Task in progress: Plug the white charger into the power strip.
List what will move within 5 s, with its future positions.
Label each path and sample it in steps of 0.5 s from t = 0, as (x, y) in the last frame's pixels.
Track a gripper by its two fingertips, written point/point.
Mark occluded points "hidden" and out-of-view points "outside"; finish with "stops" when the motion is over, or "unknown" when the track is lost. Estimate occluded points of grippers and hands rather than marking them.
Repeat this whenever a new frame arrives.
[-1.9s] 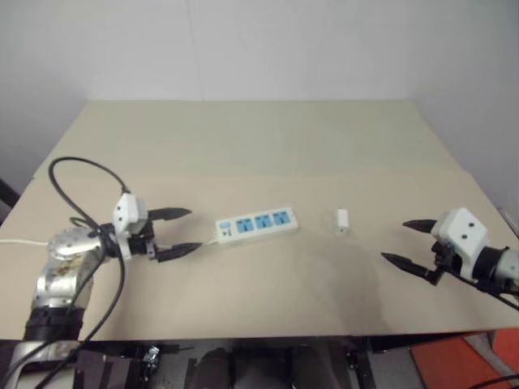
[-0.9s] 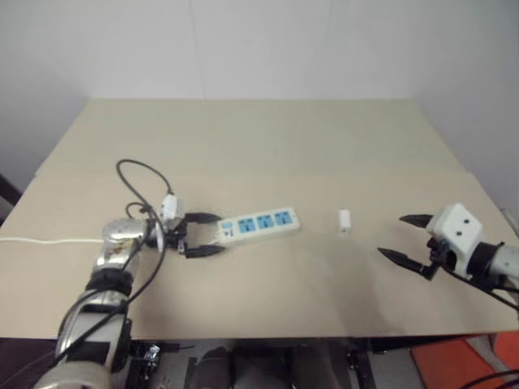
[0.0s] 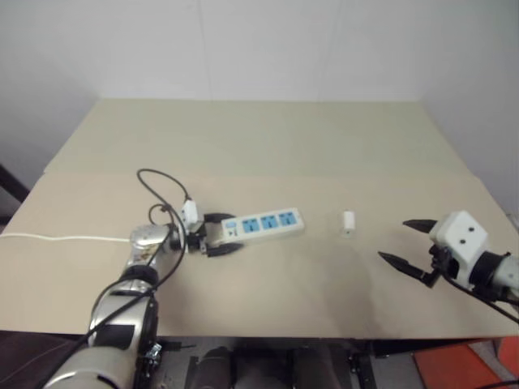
white power strip with blue sockets: (263, 225) (263, 225) (261, 225) (262, 221) (263, 220) (261, 221) (261, 221) (261, 221) (262, 224) (276, 243) (279, 248)
white charger: (349, 223) (347, 223) (344, 222) (343, 222) (341, 223) (339, 222) (339, 222) (335, 221) (328, 190) (305, 173) (277, 190)
left gripper: (236, 216)/(244, 246) (235, 218)/(243, 244) (233, 218)/(242, 244) (235, 215)/(245, 239) (235, 215)/(246, 239) (234, 216)/(245, 240) (234, 216)/(245, 240) (233, 216)/(244, 240) (235, 218)/(245, 243) (247, 229)/(252, 257) (250, 232)/(253, 261)
right gripper: (402, 222)/(378, 252) (373, 204)/(362, 244) (338, 220)/(357, 246) (326, 233)/(355, 245) (322, 223)/(354, 234) (319, 227)/(348, 233) (324, 230)/(342, 233) (321, 227)/(334, 231) (318, 185)/(322, 197) (301, 158)/(299, 173) (275, 174)/(272, 186)

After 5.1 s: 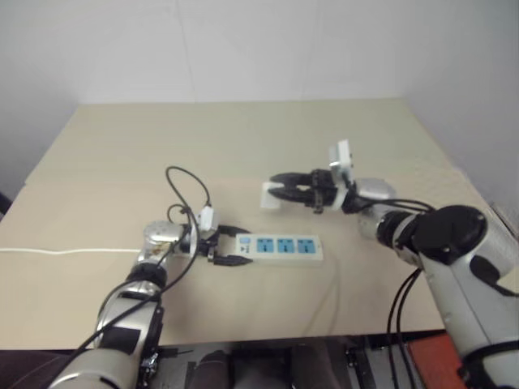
white charger: (272, 195) (266, 212) (262, 225) (263, 228) (264, 227) (265, 228) (265, 230) (264, 233) stops
right gripper: (269, 178)/(267, 190) (263, 196)/(261, 209) (259, 209)/(256, 222) (260, 212)/(257, 225) (262, 212)/(259, 225) (262, 213)/(259, 226) (263, 216)/(260, 229) (261, 218)/(258, 230) (260, 220)/(257, 236) (263, 220)/(258, 246) (264, 220)/(259, 253)

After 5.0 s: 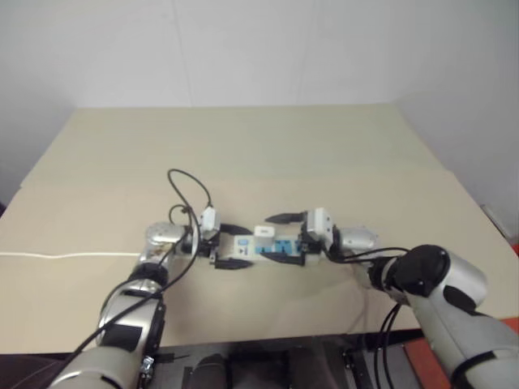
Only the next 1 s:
left gripper: (253, 233)/(255, 263) (203, 220)/(204, 256) (195, 229)/(198, 264)
right gripper: (264, 220)/(259, 253) (341, 205)/(341, 241) (361, 212)/(362, 248)

